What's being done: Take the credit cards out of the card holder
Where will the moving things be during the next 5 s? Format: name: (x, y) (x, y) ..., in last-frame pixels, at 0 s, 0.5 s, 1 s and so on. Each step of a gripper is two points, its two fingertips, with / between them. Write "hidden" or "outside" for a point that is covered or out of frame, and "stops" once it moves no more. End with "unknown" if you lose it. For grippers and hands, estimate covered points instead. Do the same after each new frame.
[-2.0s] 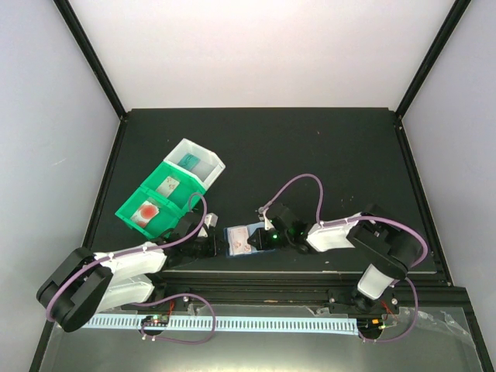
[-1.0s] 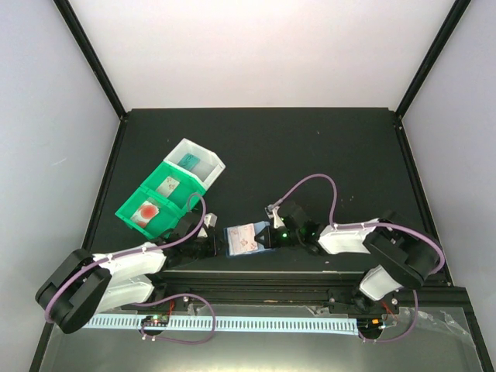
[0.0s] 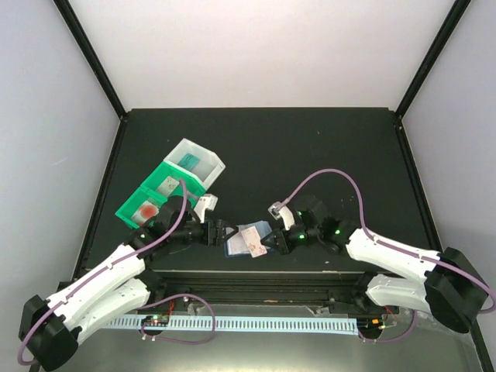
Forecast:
white floral card: (253, 242) (248, 255) (246, 259) (246, 260) (243, 253) (236, 237) (229, 220) (208, 199) (176, 181) (159, 179) (159, 181)
robot's left gripper: (224, 227)/(238, 230) (235, 239)/(239, 243) (237, 244)/(238, 246) (237, 245)/(237, 246) (238, 244)/(238, 244) (235, 234)/(235, 234) (221, 216)/(221, 216) (193, 193)/(193, 193) (157, 181)/(157, 180) (146, 181)/(146, 180) (149, 181)/(149, 181)
robot's right gripper: (262, 242)/(262, 242) (257, 254)/(257, 254) (256, 256)/(256, 256) (256, 256)/(256, 256) (255, 255)/(256, 254) (253, 243)/(258, 242) (260, 231)/(269, 228) (265, 231)/(276, 227) (269, 234)/(279, 228) (272, 238)/(282, 232) (270, 238)/(281, 232)

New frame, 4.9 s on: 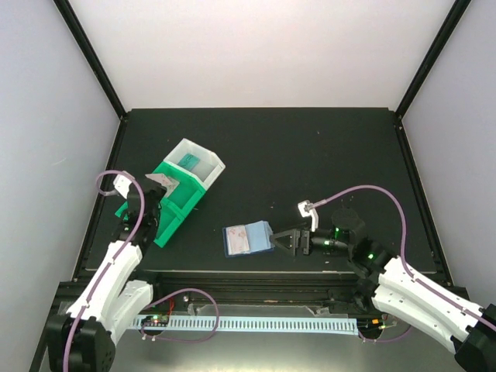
robot's left gripper: (148, 181)/(148, 180) (151, 179)/(151, 179) (154, 174)/(154, 174) (157, 176)/(157, 175) (155, 178)/(158, 174) (147, 179)/(157, 165) (153, 180)/(177, 164) (192, 203)/(206, 198) (208, 222)/(219, 219) (215, 232)/(226, 229) (215, 236)/(225, 232)
robot's right gripper: (270, 238)/(281, 233) (266, 235)/(278, 229) (265, 231)/(279, 226) (265, 229)/(280, 223) (268, 229)/(284, 222) (274, 231)/(289, 223) (277, 229)/(295, 223) (268, 228)/(280, 226) (262, 231)/(266, 231) (243, 240)/(247, 240) (246, 241)/(249, 240)

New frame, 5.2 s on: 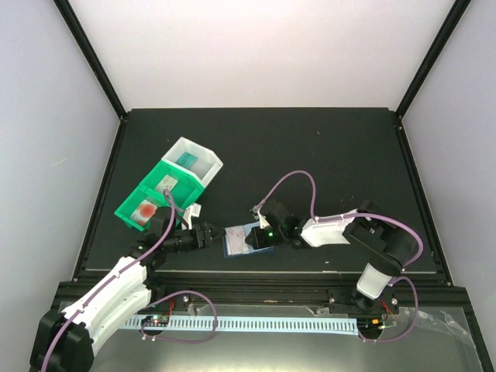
white floral card with magnetic stripe: (236, 240) (233, 241) (233, 241) (232, 241) (232, 242) (231, 243) (231, 245) (235, 245) (242, 244) (249, 242) (251, 242)
robot's left gripper: (215, 236)/(225, 232) (216, 239)/(227, 233) (219, 237)/(230, 228) (221, 237)/(232, 228) (223, 237)/(233, 229) (223, 234)/(231, 229) (227, 235)/(233, 231) (233, 237)/(239, 233) (242, 231)/(249, 226) (253, 232)/(260, 228) (242, 229)/(251, 226)
robot's right gripper: (246, 241)/(247, 241) (242, 242)/(242, 242) (242, 242)/(242, 242) (242, 242)/(242, 242) (242, 243)/(242, 243) (241, 245)/(241, 245) (238, 247)/(240, 247) (239, 247)/(244, 247) (247, 242)/(252, 241) (260, 236)/(268, 235) (260, 236)/(265, 235)

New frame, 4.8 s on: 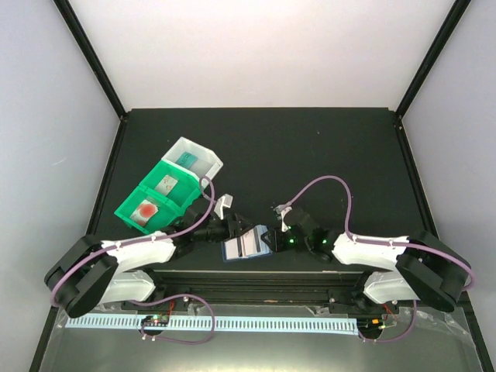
white floral card with magnetic stripe: (251, 242) (252, 242) (251, 242) (250, 241) (247, 240) (241, 229) (235, 219) (240, 223) (248, 225) (251, 227) (257, 229)
robot's left gripper: (246, 228)/(254, 225) (240, 236)/(248, 232) (241, 238)/(249, 234) (243, 237)/(248, 235) (244, 235)/(245, 235) (235, 225)/(235, 225) (228, 210)/(228, 210) (238, 219)/(239, 219) (247, 222)/(247, 222) (250, 226)/(250, 226) (237, 219)/(251, 234)
robot's right gripper: (262, 237)/(268, 236) (256, 235)/(258, 234) (257, 238)/(259, 238) (257, 238)/(258, 238) (257, 238)/(258, 238) (259, 239)/(260, 239) (255, 223)/(260, 223) (257, 206)/(264, 209) (257, 211)/(265, 217) (254, 215)/(262, 221) (259, 220)/(259, 220)

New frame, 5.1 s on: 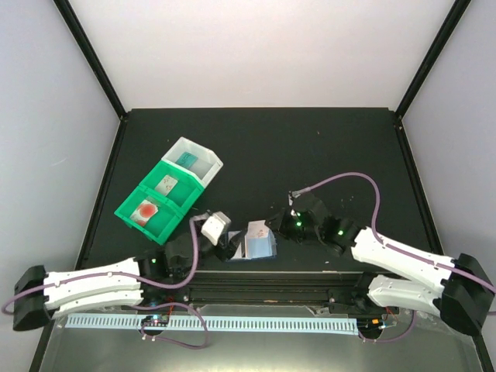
white floral card with magnetic stripe: (258, 229) (260, 224) (260, 225) (253, 220) (239, 212) (216, 203) (195, 195) (172, 187) hidden hidden (174, 185)
robot's left gripper: (228, 214)/(246, 229) (235, 221)/(246, 230) (247, 227)/(248, 229) (243, 228)/(243, 228) (229, 219)/(229, 219) (208, 212)/(209, 212) (191, 203)/(191, 202) (169, 195)/(170, 194) (161, 187)/(161, 187) (163, 182)/(163, 181) (163, 184)/(164, 183)
robot's right gripper: (266, 222)/(266, 222) (271, 218)/(271, 218) (272, 218)/(272, 218) (271, 219)/(272, 218) (268, 223)/(279, 219) (269, 226)/(283, 223) (270, 228)/(287, 225) (272, 227)/(290, 223) (275, 226)/(292, 223) stops

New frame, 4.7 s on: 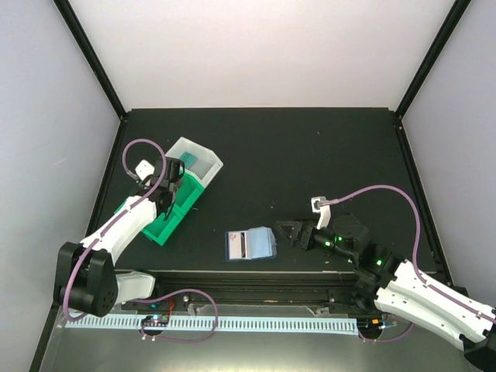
robot's left gripper: (163, 183)/(163, 183) (165, 185)/(165, 184) (166, 182)/(166, 181) (167, 181)/(167, 180) (165, 180)/(166, 179) (162, 182)/(165, 179) (161, 184)/(164, 180) (152, 184)/(165, 172) (148, 180)/(174, 165) (185, 204)/(203, 199) (204, 219)/(216, 216)
robot's right gripper: (276, 224)/(294, 221) (275, 224)/(293, 221) (276, 223)/(295, 220) (277, 222)/(296, 219) (279, 222)/(299, 218) (279, 222)/(300, 218) (280, 222)/(300, 218) (280, 222)/(302, 220) (275, 224)/(296, 221) (265, 233)/(277, 231) (258, 238)/(262, 238)

